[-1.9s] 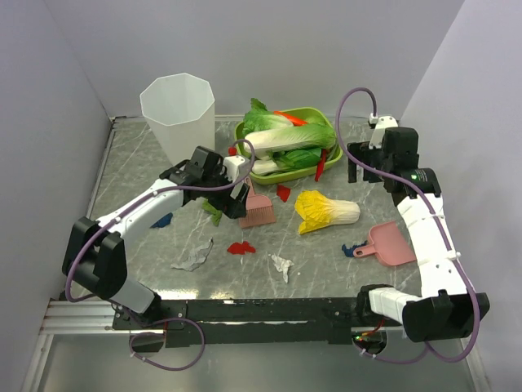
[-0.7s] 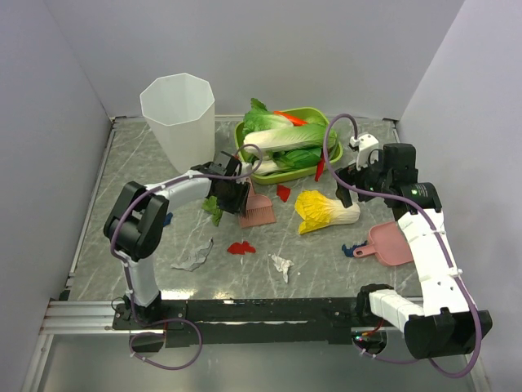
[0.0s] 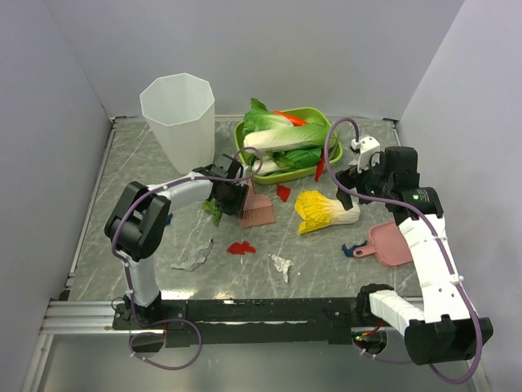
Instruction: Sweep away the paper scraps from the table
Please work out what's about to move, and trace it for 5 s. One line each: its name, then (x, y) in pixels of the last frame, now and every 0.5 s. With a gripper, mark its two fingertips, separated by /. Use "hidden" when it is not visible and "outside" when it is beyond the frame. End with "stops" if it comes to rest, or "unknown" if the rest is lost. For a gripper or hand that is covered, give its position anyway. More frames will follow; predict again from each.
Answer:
pink hand brush: (256, 207) (256, 207) (252, 213) (250, 212) (248, 209) (252, 208) (252, 205) (255, 200) (258, 196) (261, 192) (260, 189)
robot's left gripper: (232, 214)/(242, 217) (238, 217)/(246, 219) (234, 220)/(234, 220) (234, 212)/(234, 212) (230, 203)/(230, 203) (232, 199)/(232, 199) (234, 195)/(234, 195) (236, 182)/(242, 203) (251, 185)/(252, 198) (255, 189)/(255, 191) (253, 186)/(253, 188)
robot's right gripper: (337, 195)/(362, 182) (336, 195)/(362, 182) (335, 195)/(360, 182) (332, 196)/(356, 182) (314, 204)/(328, 183) (288, 210)/(293, 187) (278, 206)/(280, 191) (282, 200)/(282, 199) (285, 190)/(285, 189) (284, 193)/(285, 187) (286, 192)/(289, 172)

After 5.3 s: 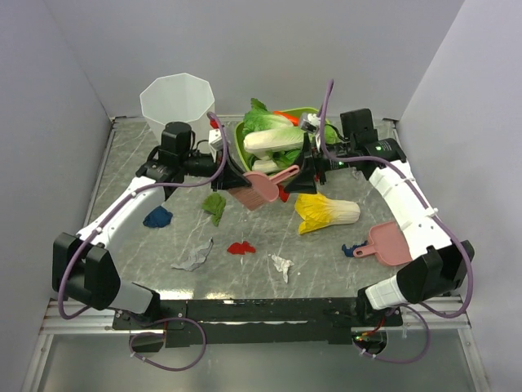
pink hand brush: (260, 187) (260, 188) (259, 187) (259, 188) (265, 188) (301, 171) (370, 161) (426, 170) (430, 165) stops
robot's left gripper: (252, 183)/(252, 184) (252, 182)/(252, 183) (252, 181)/(252, 182) (252, 182)/(252, 183) (251, 176)/(252, 186) (235, 175)/(241, 196) (259, 196)/(264, 222) (312, 205)/(316, 230) (358, 229)/(363, 249) (361, 236)/(368, 256) (363, 243)/(370, 263)
robot's right gripper: (283, 189)/(285, 174) (276, 181)/(277, 171) (276, 178)/(277, 171) (275, 177)/(275, 173) (275, 178)/(275, 177) (313, 163)/(314, 163) (392, 150)/(394, 150) (430, 168)/(432, 168) (440, 162)/(442, 163) (435, 161)/(437, 161) (434, 161)/(436, 162)

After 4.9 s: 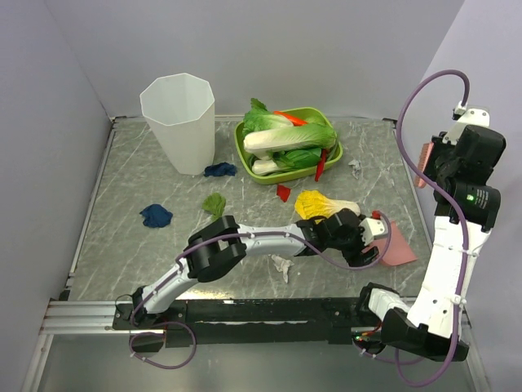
pink hand brush: (429, 164) (426, 162) (425, 162) (425, 162) (424, 161) (424, 160) (428, 142) (400, 136) (371, 143) (363, 147) (364, 157)
pink dustpan: (389, 244) (389, 244) (389, 244) (389, 244) (389, 244) (390, 247) (386, 217) (302, 176) (246, 209) (243, 218) (245, 216)
robot's left gripper: (364, 243)/(371, 263) (358, 245)/(364, 263) (366, 243)/(370, 256) (365, 243)/(370, 256) (365, 245)/(369, 256) (368, 248)/(370, 254) (365, 218)/(367, 225) (274, 177)/(277, 184) (220, 214)/(222, 221) (218, 219)/(220, 226) (222, 212)/(224, 219)
robot's right gripper: (434, 161)/(436, 161) (432, 158)/(434, 159) (430, 159)/(432, 159) (429, 159)/(431, 159) (429, 158)/(431, 159) (429, 158)/(431, 158) (434, 141)/(436, 141) (409, 130)/(411, 130) (378, 136)/(379, 136) (369, 138)/(370, 138) (372, 171)/(373, 171)

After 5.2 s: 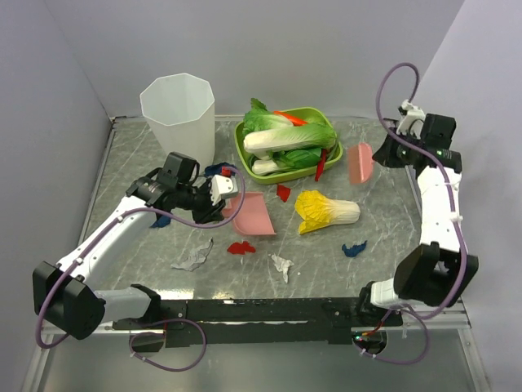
pink hand brush: (365, 162) (372, 148) (367, 164) (370, 202) (382, 209) (383, 221) (366, 236) (343, 237) (338, 237) (335, 246) (316, 243)
pink dustpan: (247, 213) (246, 213) (245, 213) (248, 212) (251, 213) (241, 233) (237, 254) (243, 263) (246, 262) (251, 267) (263, 268)
small grey paper scrap: hidden (355, 168) (354, 175) (361, 215) (364, 227) (364, 229) (351, 240) (326, 256) (316, 261) (316, 261) (305, 260)
small dark blue paper scrap: (354, 249) (354, 249) (354, 249) (354, 249) (354, 249) (354, 249) (347, 257) (337, 270) (334, 274) (334, 274) (324, 271)
robot's left gripper: (223, 211)/(224, 218) (221, 211)/(222, 218) (220, 212)/(222, 219) (222, 210)/(224, 217) (226, 211)/(227, 218) (217, 225)/(216, 233) (218, 244)/(216, 251) (226, 252)/(224, 259) (227, 250)/(226, 258) (232, 253)/(230, 260) (243, 259)/(242, 266)
robot's right gripper: (374, 157)/(375, 157) (379, 143)/(380, 142) (368, 165)/(368, 164) (382, 211)/(382, 210) (385, 201)/(386, 200) (385, 216)/(386, 216) (363, 233)/(364, 232) (334, 237)/(335, 236) (343, 225)/(344, 224) (341, 245)/(342, 244) (319, 238)/(320, 237)

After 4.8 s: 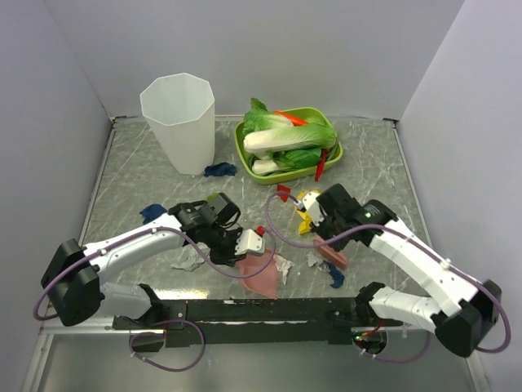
pink hand brush: (330, 248) (297, 236) (307, 232) (311, 244) (306, 244) (304, 231) (302, 218) (286, 209) (259, 222) (254, 235) (273, 220)
pink dustpan: (255, 271) (273, 263) (270, 258) (270, 261) (274, 265) (271, 262) (257, 257) (239, 255) (221, 253) (210, 255) (216, 257)
small grey paper scrap: (316, 261) (290, 259) (287, 256) (288, 256) (282, 257) (276, 254) (268, 250) (249, 251) (230, 249) (221, 253) (230, 255)
small dark blue paper scrap: (334, 274) (311, 267) (305, 263) (301, 267) (292, 271) (282, 267) (270, 263) (252, 264) (233, 263) (225, 267) (236, 270)
white paper scrap: (283, 266) (277, 254) (279, 245) (283, 243) (281, 246) (275, 243) (267, 238) (250, 239) (229, 236) (222, 240) (230, 243)
crumpled red paper scrap: hidden (241, 248) hidden hidden hidden hidden hidden hidden (238, 248) (241, 247) (263, 230)
robot's left gripper: (235, 259)/(234, 266) (255, 257)/(256, 263) (249, 246)/(250, 253) (245, 249)/(245, 256) (251, 256)/(251, 262) (246, 251)/(247, 258) (237, 248)/(237, 255) (213, 253)/(213, 260) (188, 254)/(190, 262) (179, 259)/(180, 267) (190, 256)/(191, 264)
robot's right gripper: (330, 244)/(331, 243) (292, 225)/(293, 224) (311, 220)/(312, 219) (319, 232)/(320, 232) (299, 228)/(301, 228) (314, 216)/(316, 215) (309, 210)/(310, 210) (296, 191)/(297, 191) (258, 209)/(259, 209) (259, 220)/(260, 220) (279, 206)/(280, 206)

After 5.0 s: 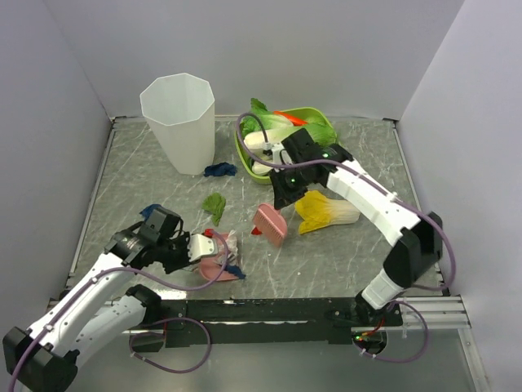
pink hand brush: (272, 220) (289, 216) (274, 221) (265, 229) (268, 223) (267, 220) (268, 214) (295, 163) (331, 119) (360, 131) (369, 145)
pink dustpan: (215, 257) (223, 249) (227, 249) (238, 244) (240, 244) (241, 243) (243, 240) (251, 216) (254, 183) (250, 133) (223, 81)
small grey paper scrap: (229, 256) (239, 247) (244, 247) (246, 247) (248, 246) (249, 244) (250, 241) (259, 222) (261, 193) (257, 142) (232, 88)
small dark blue paper scrap: (235, 270) (245, 261) (250, 261) (255, 254) (258, 253) (260, 251) (262, 248) (272, 227) (273, 197) (269, 144) (241, 88)
white paper scrap: (229, 244) (237, 234) (242, 236) (239, 232) (240, 232) (240, 230) (241, 226) (247, 205) (247, 174) (239, 132) (212, 82)
crumpled red paper scrap: (263, 230) (267, 229) (259, 232) (255, 240) (254, 237) (254, 235) (255, 231) (264, 209) (266, 176) (257, 126) (227, 70)
robot's left gripper: (188, 257)/(189, 265) (196, 251)/(198, 258) (201, 252)/(202, 259) (209, 245)/(211, 251) (210, 245)/(211, 251) (210, 244)/(212, 250) (215, 242)/(217, 248) (224, 229)/(226, 235) (224, 199)/(226, 206) (223, 154)/(228, 160) (197, 105)/(203, 110)
robot's right gripper: (277, 207)/(278, 207) (291, 205)/(292, 204) (277, 209)/(278, 209) (266, 217)/(267, 216) (278, 205)/(279, 204) (271, 212)/(272, 211) (270, 204)/(271, 203) (289, 161)/(291, 160) (339, 114)/(340, 114) (364, 126)/(366, 126) (375, 141)/(377, 141)

